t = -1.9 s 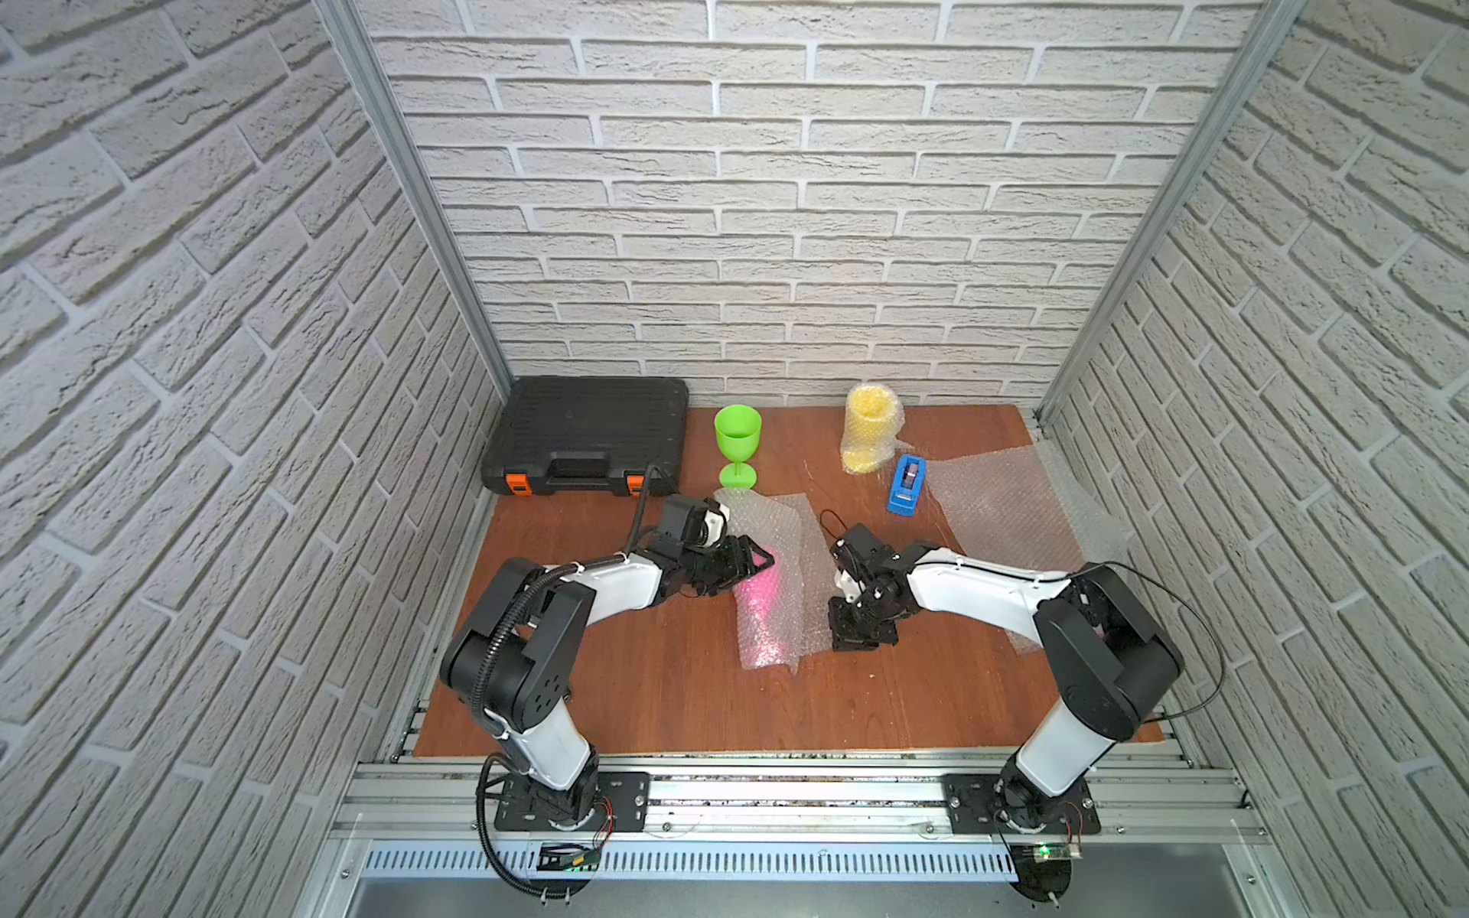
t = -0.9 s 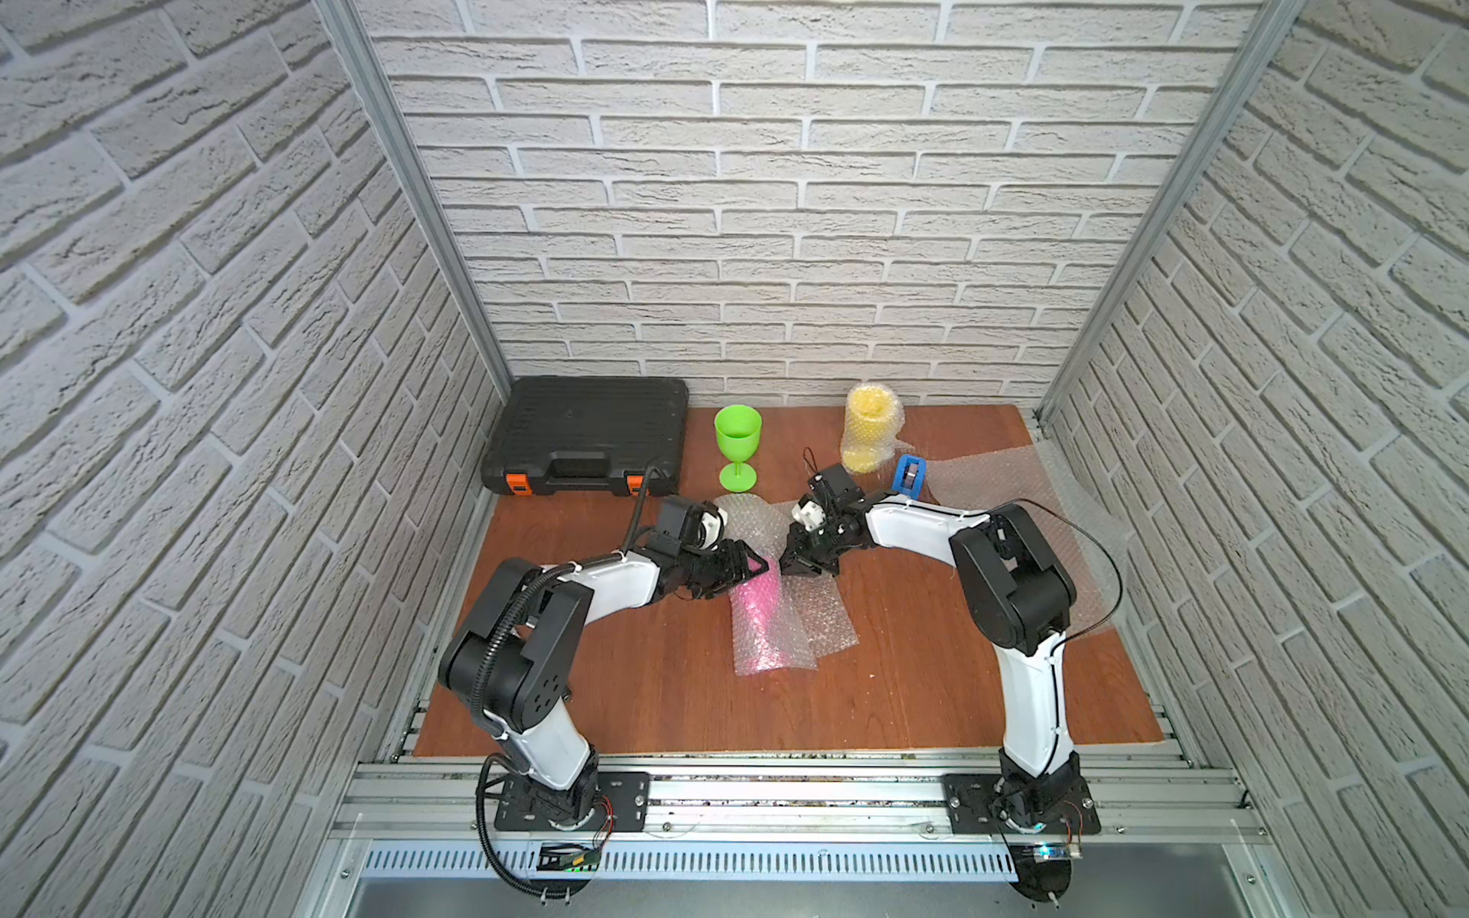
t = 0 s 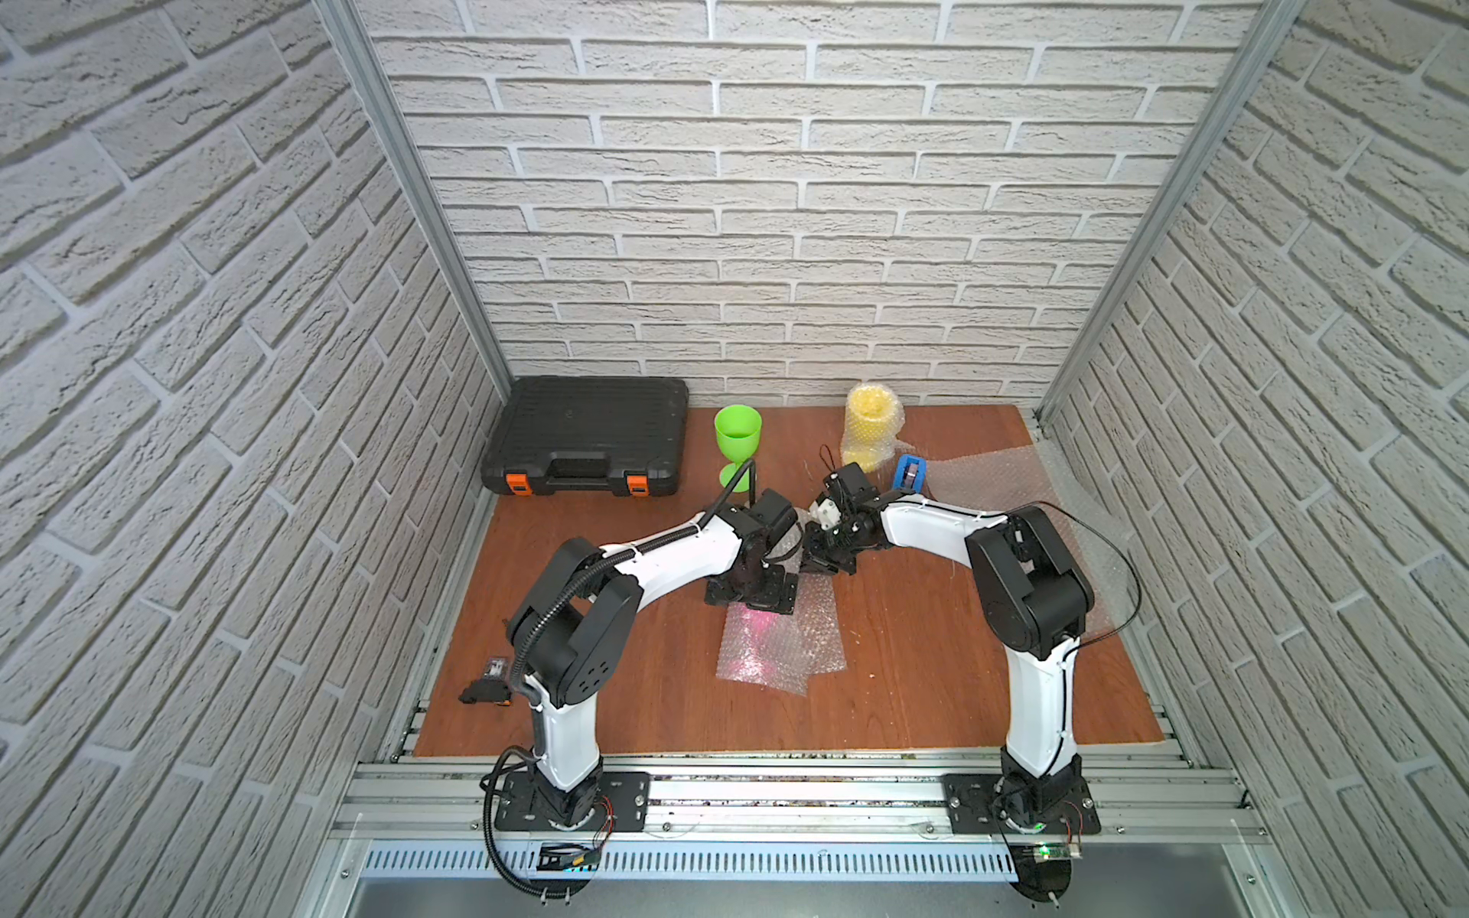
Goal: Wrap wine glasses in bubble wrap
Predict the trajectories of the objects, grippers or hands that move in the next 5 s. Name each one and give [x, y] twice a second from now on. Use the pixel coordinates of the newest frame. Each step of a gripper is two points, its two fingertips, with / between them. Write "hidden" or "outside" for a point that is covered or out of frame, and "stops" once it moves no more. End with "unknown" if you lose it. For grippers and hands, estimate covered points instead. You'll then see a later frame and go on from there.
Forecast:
pink wine glass: [760, 608] [734, 606] [729, 592] stops
bubble wrap sheet: [780, 599] [762, 592] [757, 577] [753, 564] [755, 562] [755, 562] [755, 562] [752, 561] [746, 559] [742, 558] [757, 560]
robot's left gripper: [731, 602]/[784, 609] [716, 599]/[760, 599] [716, 598]/[749, 590] [719, 592]/[747, 579] [709, 586]/[750, 576] [696, 584]/[744, 578] [701, 565]/[752, 561] [702, 569]/[745, 563] [707, 569]/[743, 558] [714, 569]/[748, 558] [721, 567]/[758, 563]
robot's right gripper: [794, 567]/[798, 569] [794, 568]/[798, 569] [797, 567]/[813, 572] [754, 593]/[762, 595] [746, 612]/[755, 614] [783, 583]/[797, 587] [798, 614]/[811, 617] [806, 616]/[820, 619] [767, 613]/[782, 616] [758, 622]/[759, 622] [783, 594]/[800, 598]

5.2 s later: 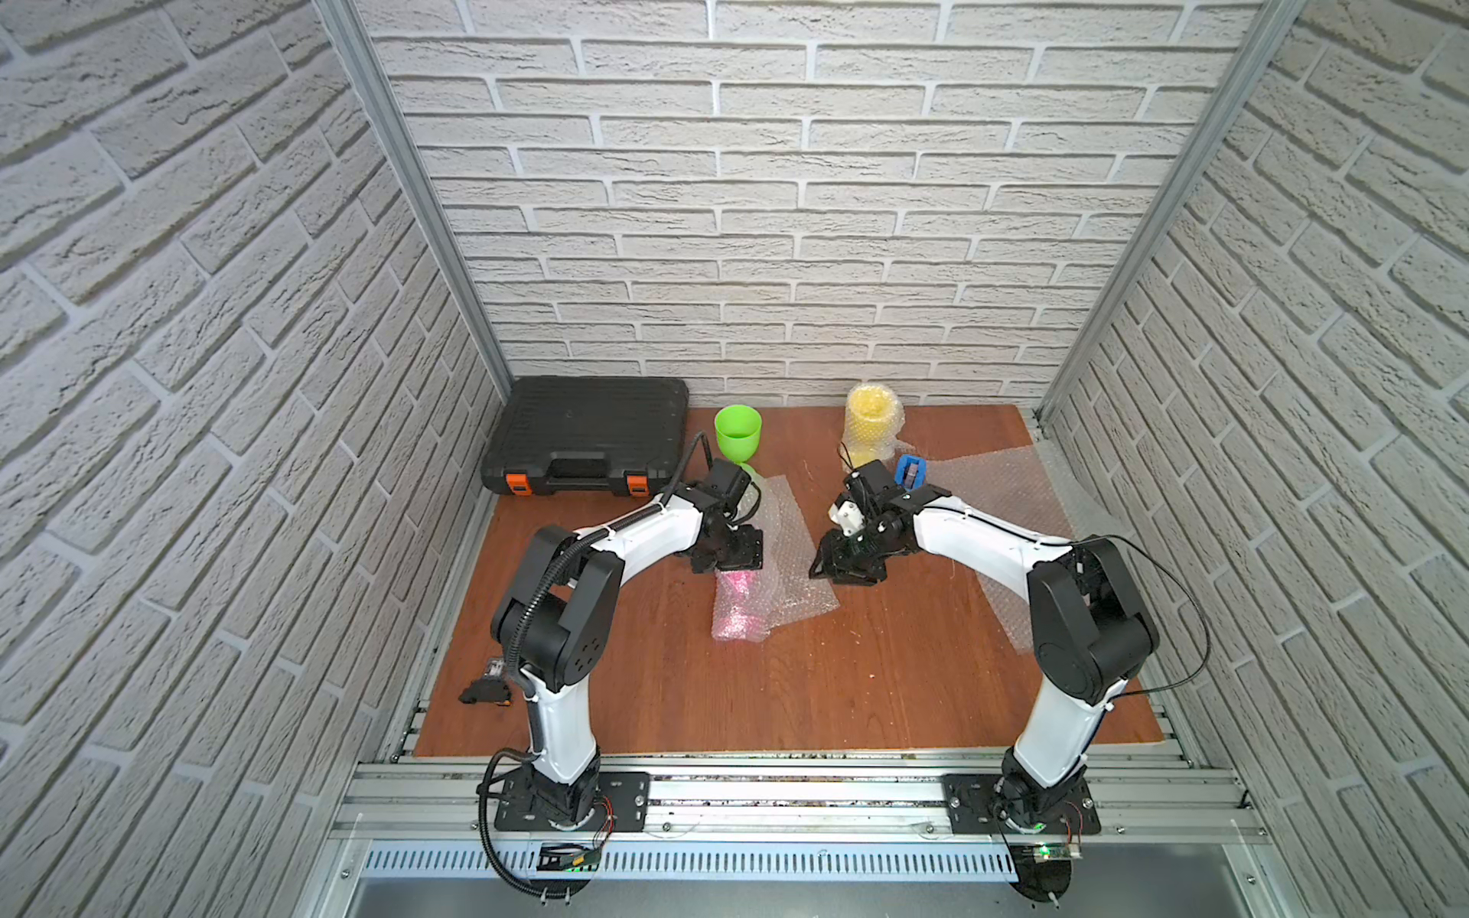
pink wine glass: [737, 588] [737, 588] [737, 588] [737, 588] [744, 589] [749, 591] [752, 591] [755, 590] [757, 596] [758, 601] [761, 607]
robot's left gripper: [723, 567]/[761, 564] [725, 568]/[763, 566] [725, 568]/[763, 566] [725, 568]/[763, 565] [727, 567]/[764, 562] [732, 569]/[768, 562] [734, 571]/[769, 559] [737, 569]/[772, 556] [738, 569]/[772, 554] [702, 571]/[747, 547] [641, 577]/[684, 551]
robot's right gripper: [809, 576]/[831, 582] [794, 568]/[812, 575] [787, 541]/[801, 550] [802, 570]/[811, 576] [806, 564]/[806, 564] [772, 573]/[772, 573] [740, 600]/[757, 599] [751, 604]/[766, 599] [765, 598]/[775, 593] [779, 598]/[780, 598] [806, 611]/[806, 610]

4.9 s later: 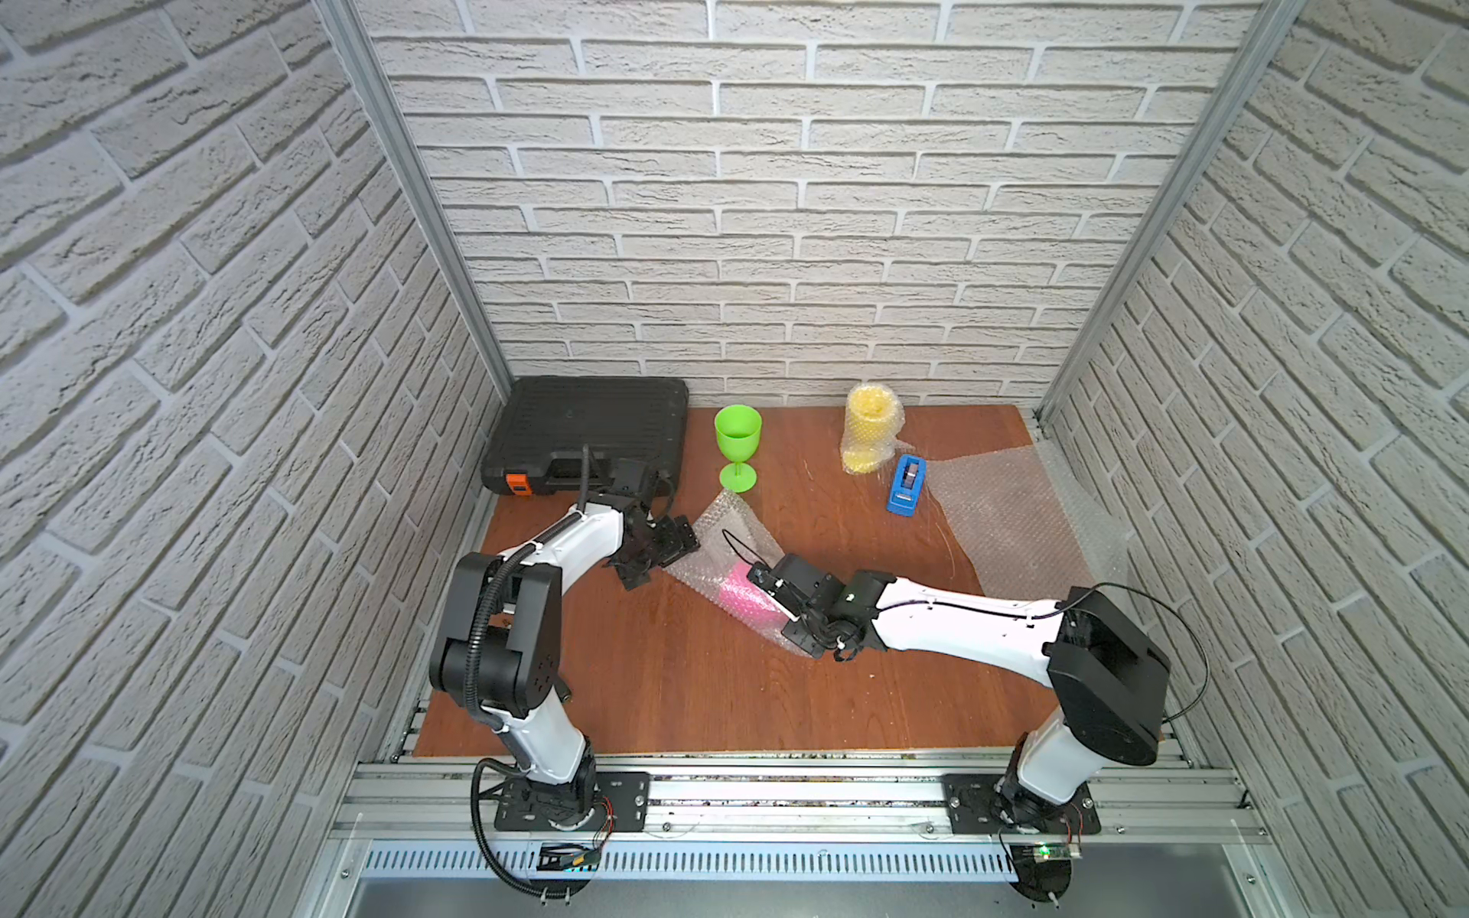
bubble wrap sheet: [746, 576] [730, 588] [734, 597] [741, 594] [738, 598] [740, 599] [744, 603] stops
robot's left gripper: [651, 576]/[695, 549] [640, 516]/[683, 503] [680, 580]/[720, 573] [633, 592]/[673, 592] [683, 513]/[717, 530] [741, 566]/[744, 581] [751, 578]/[752, 587] [737, 514]/[744, 548] [745, 542]/[745, 570] [740, 557]/[739, 569] [747, 574]/[747, 574]

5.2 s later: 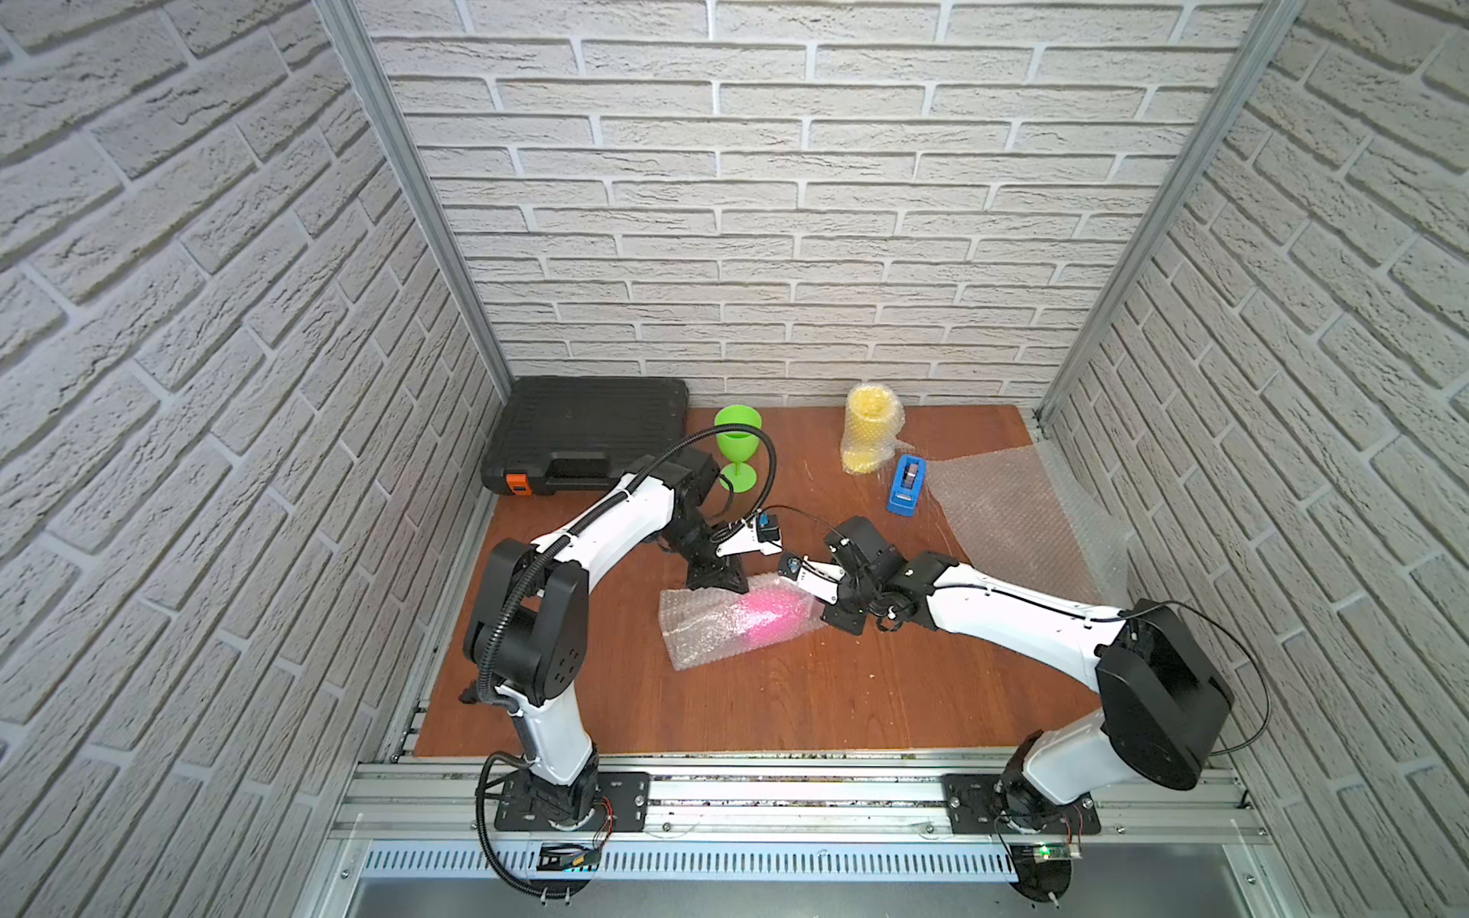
robot's right gripper: [819, 597]/[820, 597] [822, 597]/[822, 596] [822, 597]/[822, 596] [821, 594]/[821, 593] [828, 602]/[835, 588] [826, 590]/[831, 585] [862, 543]/[864, 543] [908, 500]/[912, 503] [906, 488]/[910, 493] stops

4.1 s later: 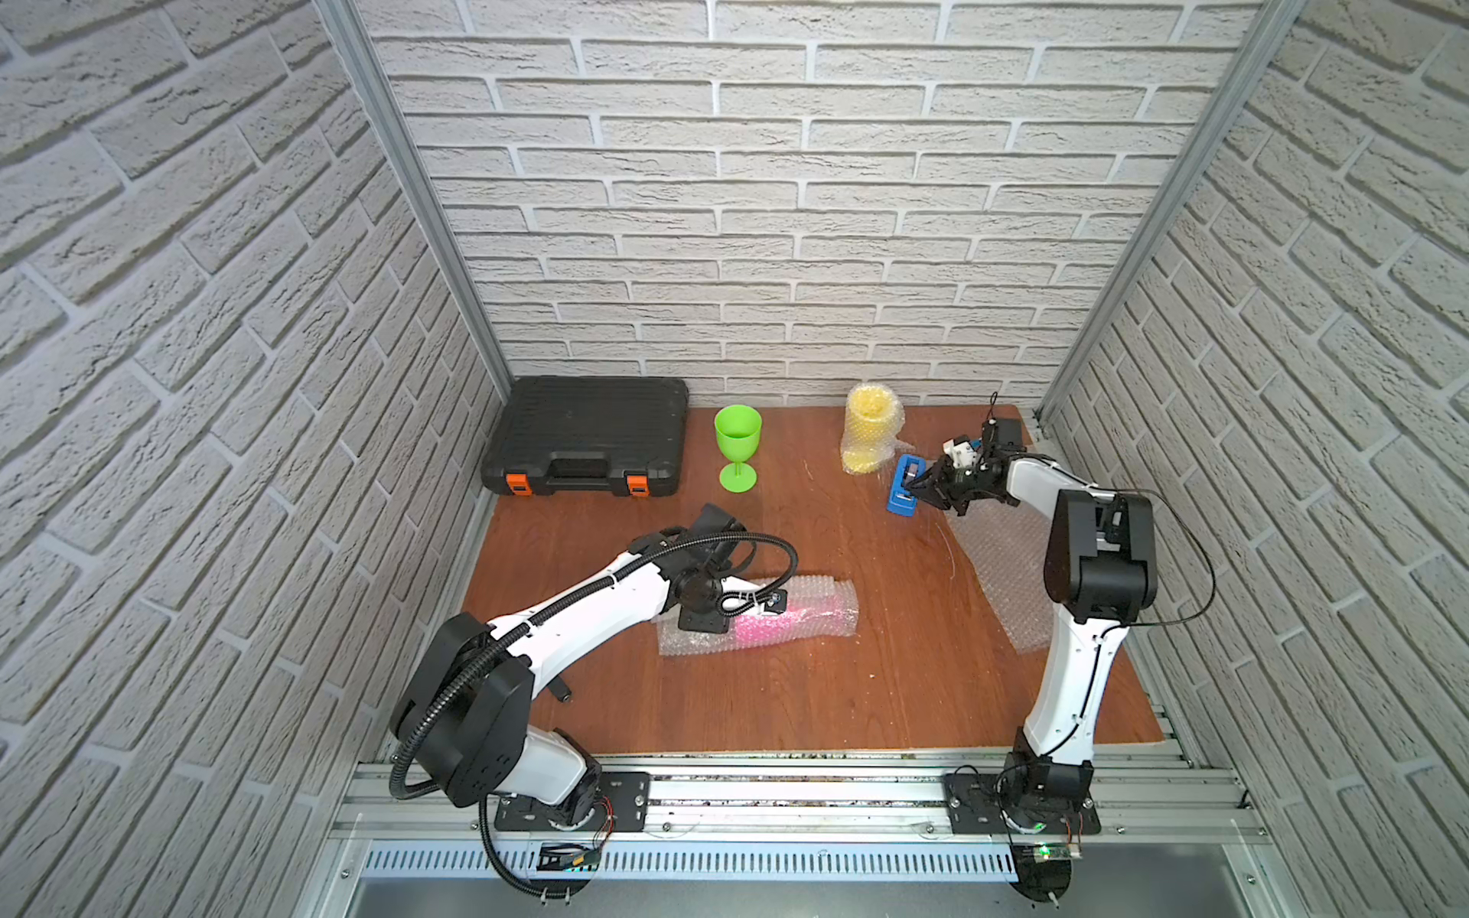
robot's right gripper: [906, 487]/[910, 492] [902, 486]/[904, 489] [906, 491]/[906, 491] [907, 521]/[907, 521] [894, 555]/[894, 555] [883, 590]/[888, 597] [910, 532]/[917, 541] [901, 501]/[907, 510] [899, 511]/[899, 511] stops

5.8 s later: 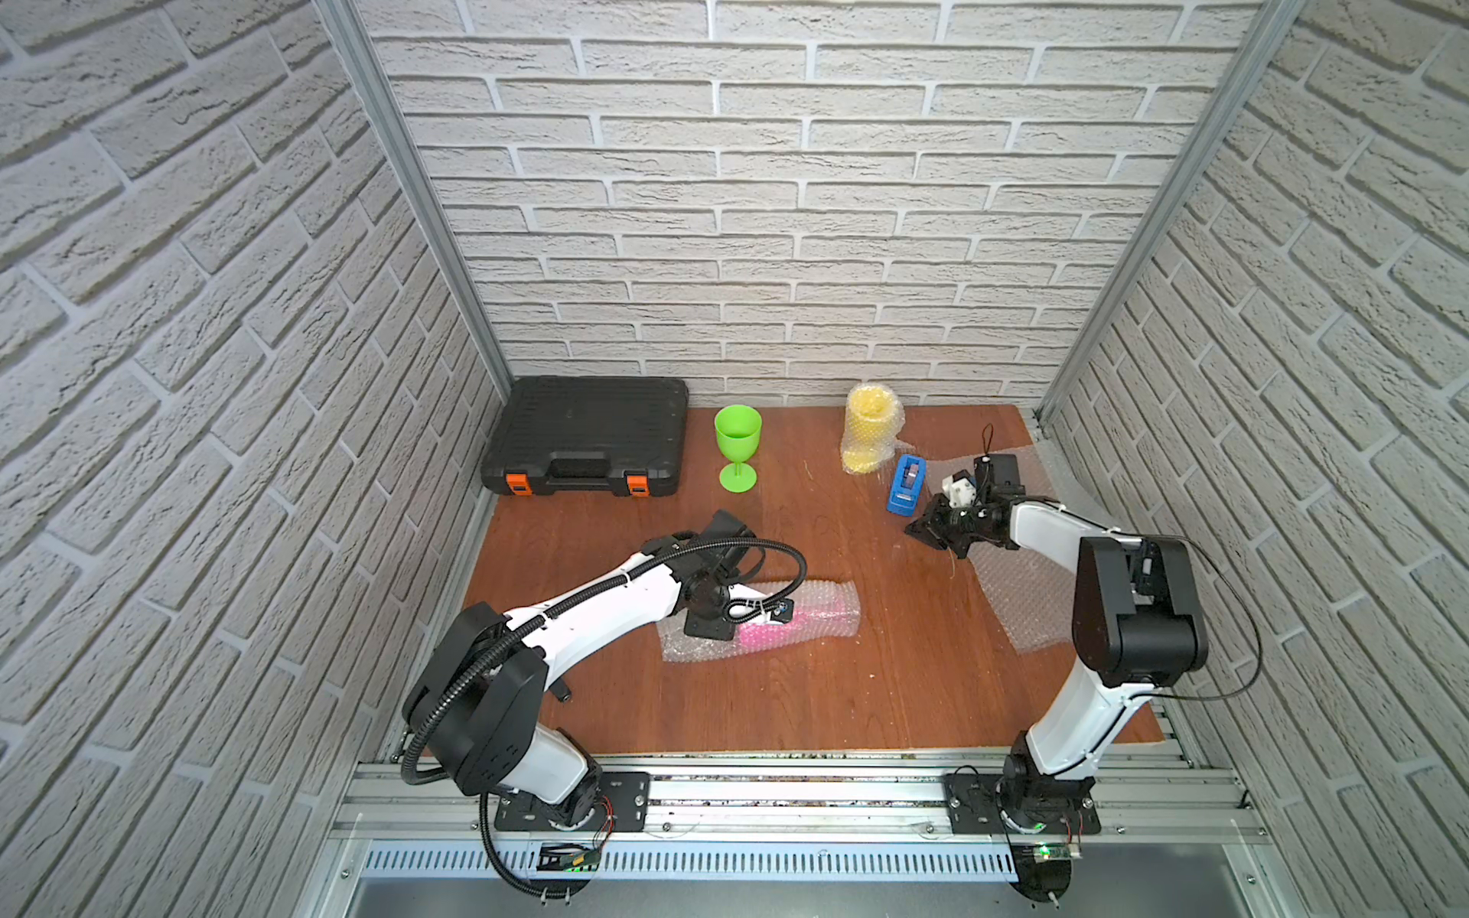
robot's right gripper: [905, 531]/[905, 531] [892, 521]/[892, 521] [856, 571]/[856, 571] [817, 634]/[817, 634] [801, 611]/[801, 611] [805, 608]/[807, 607] [855, 593]/[878, 581] [810, 638]/[810, 638] [835, 639]/[836, 639] [826, 637]/[826, 637] [824, 611]/[841, 590]

